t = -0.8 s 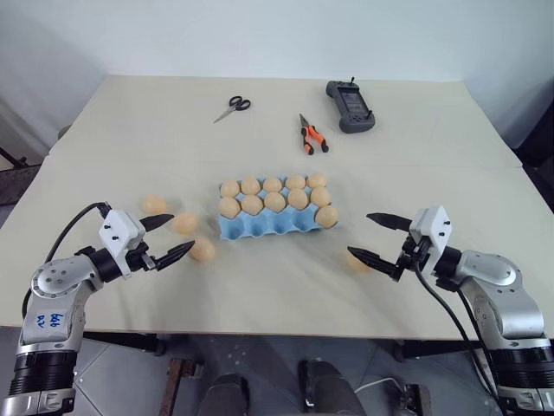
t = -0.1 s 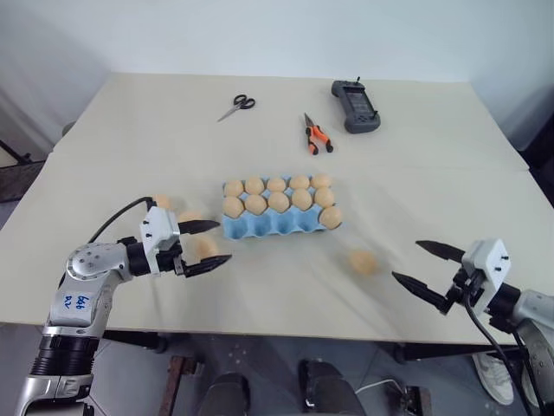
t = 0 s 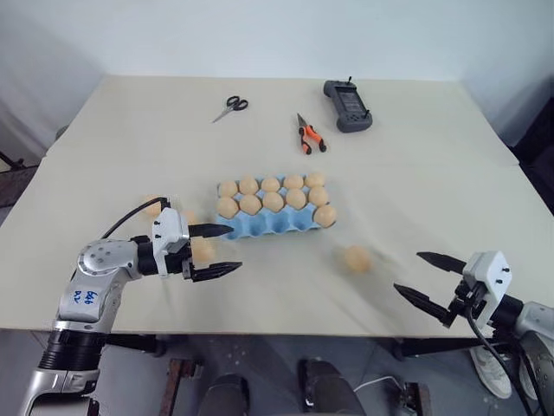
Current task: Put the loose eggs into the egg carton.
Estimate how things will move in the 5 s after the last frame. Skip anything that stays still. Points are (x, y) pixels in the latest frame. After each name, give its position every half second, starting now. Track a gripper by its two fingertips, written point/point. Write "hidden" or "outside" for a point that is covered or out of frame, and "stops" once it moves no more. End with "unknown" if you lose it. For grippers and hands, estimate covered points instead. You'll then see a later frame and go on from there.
brown egg: (357, 259) (361, 260) (353, 250) (320, 218) (310, 213) (307, 217) (309, 219) stops
brown egg: (201, 250) (204, 250) (203, 251) (203, 251) (204, 250) (204, 249) (208, 244) (214, 233) (220, 222) (256, 220) (274, 220)
brown egg: (185, 223) (188, 223) (186, 223) (185, 224) (186, 223) (187, 222) (190, 220) (194, 217) (198, 215) hidden hidden
brown egg: (154, 205) (157, 205) (155, 207) (153, 206) (154, 206) (155, 205) (159, 204) (164, 203) (170, 203) (166, 202) (164, 202)
left gripper: (234, 229)/(242, 263) (236, 236)/(244, 271) (225, 232)/(237, 267) (208, 231)/(223, 262) (183, 238)/(204, 265) (155, 246)/(183, 270) (167, 241)/(195, 264) (192, 225)/(218, 246) (216, 210)/(241, 229) (223, 206)/(246, 231) (204, 204)/(228, 233)
right gripper: (416, 253)/(393, 284) (378, 248)/(360, 277) (356, 239)/(338, 258) (323, 208)/(307, 227) (329, 210)/(316, 236) (347, 222)/(335, 256) (353, 228)/(342, 266) (351, 230)/(339, 268) (348, 231)/(336, 270) (348, 228)/(334, 267) (348, 225)/(333, 265)

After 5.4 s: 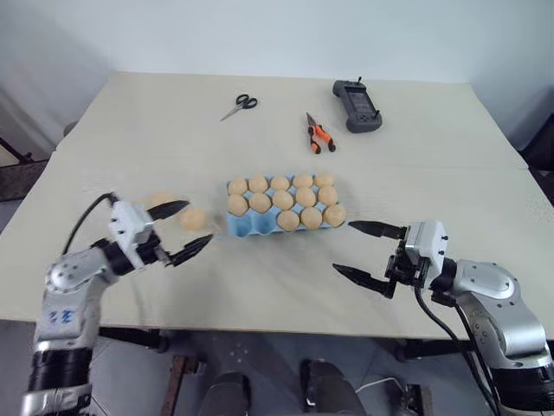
brown egg: (311, 218) (311, 218) (313, 218) (316, 219) (323, 219) stops
brown egg: (288, 220) (288, 220) (290, 221) (293, 221) (299, 222) stops
brown egg: (193, 219) (194, 221) (195, 220) (206, 216) (253, 196) (271, 214) (274, 222) stops
brown egg: (163, 202) hidden hidden hidden (178, 200) hidden hidden (172, 200) (171, 199) (176, 200) (223, 214)
left gripper: (190, 202)/(214, 234) (170, 210)/(197, 232) (185, 208)/(208, 225) (207, 203)/(225, 216) (255, 184)/(270, 199) (236, 192)/(251, 212) (179, 209)/(202, 231) (139, 215)/(172, 231) (160, 177)/(191, 188) (173, 190)/(194, 196) (225, 200)/(242, 219)
right gripper: (348, 223)/(332, 264) (348, 221)/(332, 263) (346, 222)/(331, 264) (346, 222)/(331, 264) (347, 220)/(332, 261) (351, 221)/(333, 262) (358, 228)/(340, 268) (361, 232)/(345, 273) (351, 225)/(335, 267) (351, 222)/(333, 263) (351, 220)/(333, 260)

